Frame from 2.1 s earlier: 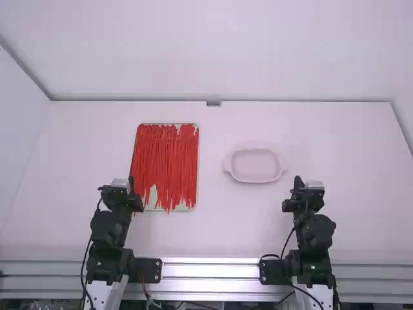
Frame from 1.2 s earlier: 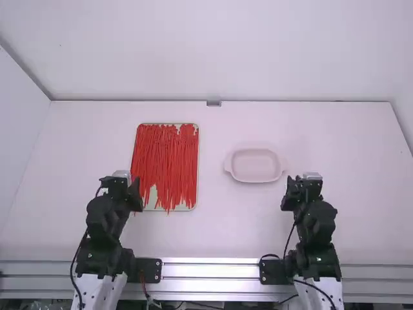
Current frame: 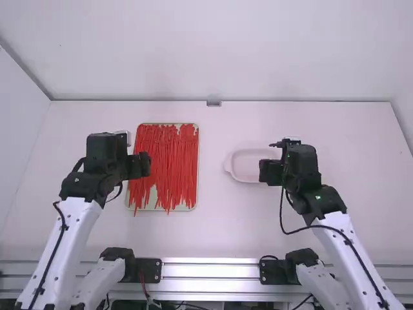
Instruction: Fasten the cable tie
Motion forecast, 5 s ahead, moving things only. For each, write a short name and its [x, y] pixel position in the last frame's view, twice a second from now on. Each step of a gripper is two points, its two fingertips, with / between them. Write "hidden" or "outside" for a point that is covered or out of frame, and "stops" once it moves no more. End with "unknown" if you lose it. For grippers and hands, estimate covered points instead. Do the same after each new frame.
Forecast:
robot's left gripper: [125, 163]/[150, 160] [126, 160]/[153, 154] [127, 157]/[155, 151] [138, 138]/[164, 134] [155, 130]/[178, 127] [165, 123]/[187, 121] [167, 127]/[188, 125] [169, 129]/[184, 127] [170, 132]/[183, 130] [171, 130]/[180, 129] [170, 129]/[178, 128]
robot's right gripper: [261, 162]/[287, 162] [252, 160]/[280, 160] stops

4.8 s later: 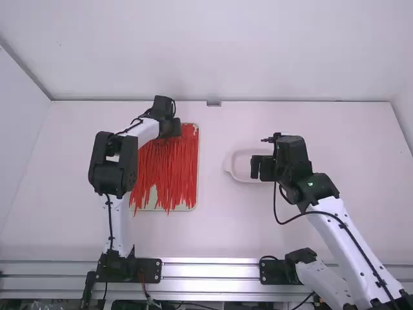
red cable tie: [163, 164] [163, 164] [163, 164] [163, 164] [163, 164] [159, 164] [156, 149] [154, 136] [157, 163] [162, 180] [170, 173]
robot's left gripper: [170, 130]/[179, 128] [170, 132]/[178, 131] [171, 131]/[176, 131] [172, 131]/[173, 131] [172, 131]/[172, 131] [165, 131]/[166, 130] [161, 114]/[161, 114] [148, 97]/[149, 96] [140, 117]/[140, 117] [150, 146]/[151, 146] [158, 133]/[159, 133]
robot's right gripper: [252, 161]/[281, 160] [252, 161]/[281, 160] [252, 161]/[281, 160] [252, 161]/[281, 160] [252, 161]/[281, 160] [252, 160]/[281, 159] [252, 159]/[281, 159] [252, 159]/[281, 158] [241, 161]/[269, 158] [213, 172]/[237, 160] [189, 166]/[212, 150]

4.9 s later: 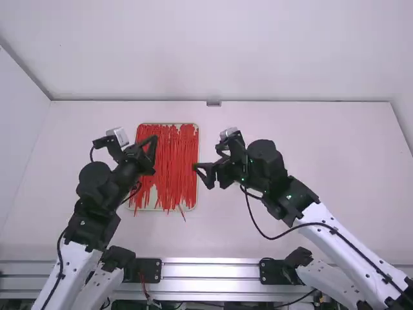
red cable tie: [168, 176] [181, 161] [190, 161] [201, 157] [212, 152] [221, 148] [230, 143] [238, 139] [228, 141] stops
robot's left gripper: [156, 137]/[156, 137] [171, 121]/[172, 121] [183, 120]/[183, 120] [186, 121]/[187, 121] [185, 122]/[192, 125] [174, 115]/[182, 129] [207, 106]/[205, 126] [225, 108]/[221, 125] [229, 107]/[226, 123] stops
robot's right gripper: [194, 166]/[216, 151] [180, 164]/[203, 148] [184, 166]/[204, 153] [195, 160]/[195, 160] [201, 155]/[201, 155] [222, 144]/[222, 144] [226, 143]/[226, 143] [234, 141]/[234, 141] [226, 143]/[226, 143] [225, 145]/[225, 145] [232, 144]/[232, 144]

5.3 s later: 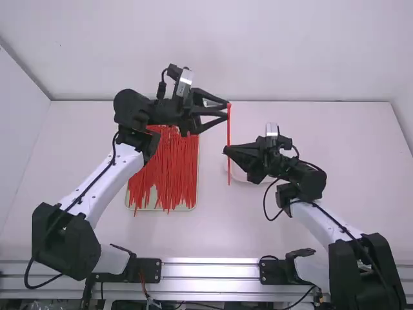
red cable tie: [228, 143] [228, 144] [228, 143] [229, 142] [230, 139] [231, 136] [231, 136] [231, 138] [235, 136] [246, 130] [258, 127]
robot's left gripper: [229, 105]/[228, 116] [228, 106]/[227, 113] [233, 111]/[232, 115] [234, 112]/[234, 112] [233, 108]/[233, 108] [232, 102]/[232, 102] [233, 100]/[233, 100] [233, 101]/[233, 101] [233, 102]/[235, 114] [218, 99]/[222, 112] [213, 100]/[220, 112]
robot's right gripper: [225, 148]/[225, 148] [225, 149]/[225, 149] [225, 149]/[225, 149] [224, 153]/[225, 145] [229, 165]/[230, 139] [231, 180]/[229, 151] [227, 178]/[226, 157] [226, 167]/[226, 167] [229, 165]/[229, 165] [243, 156]/[243, 156] [248, 156]/[248, 156]

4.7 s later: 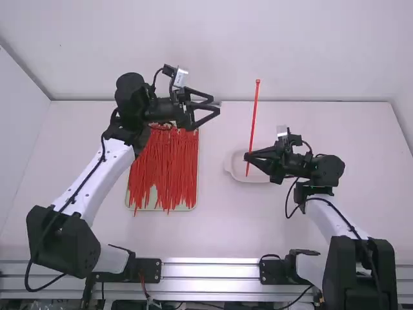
red cable tie: [252, 127] [262, 126] [271, 125] [264, 113] [252, 108] [246, 116] [249, 123] [251, 126] [249, 127] [241, 111] [223, 113]
robot's left gripper: [214, 99]/[219, 111] [212, 101]/[220, 112] [212, 102]/[220, 113] [212, 101]/[220, 113] [211, 100]/[220, 111] [206, 97]/[216, 107] [207, 93]/[215, 103] [212, 93]/[218, 107] [215, 93]/[221, 107] [215, 91]/[221, 105] [207, 86]/[214, 99]
robot's right gripper: [245, 155]/[245, 155] [248, 153]/[248, 153] [260, 148]/[260, 148] [252, 133]/[252, 133] [243, 129]/[243, 129] [245, 137]/[245, 137] [251, 144]/[251, 144] [253, 147]/[253, 147] [254, 149]/[254, 149] [245, 135]/[245, 135] [232, 135]/[232, 135]

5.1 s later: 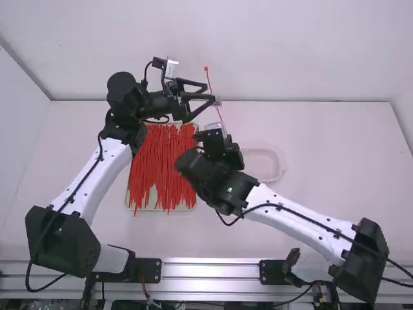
red cable tie: [219, 114] [224, 117] [221, 118] [217, 119] [212, 121] [201, 124] [200, 133] [199, 134] [197, 136] [198, 136] [201, 136]
robot's left gripper: [207, 86]/[214, 98] [207, 85]/[212, 92] [207, 79]/[211, 85] [208, 82]/[208, 82] [199, 81]/[199, 81] [195, 90]/[195, 90] [197, 98]/[197, 98] [198, 108]/[198, 108] [198, 109]/[198, 109] [198, 109]/[198, 109] [203, 111]/[203, 111]
robot's right gripper: [230, 136]/[230, 136] [233, 138]/[233, 138] [231, 139]/[231, 139] [229, 140]/[229, 140] [205, 152]/[233, 142] [179, 180]/[205, 159] [210, 171]/[242, 145] [224, 155]/[256, 130] [218, 149]/[239, 124] [232, 146]/[240, 119] [232, 150]/[233, 120]

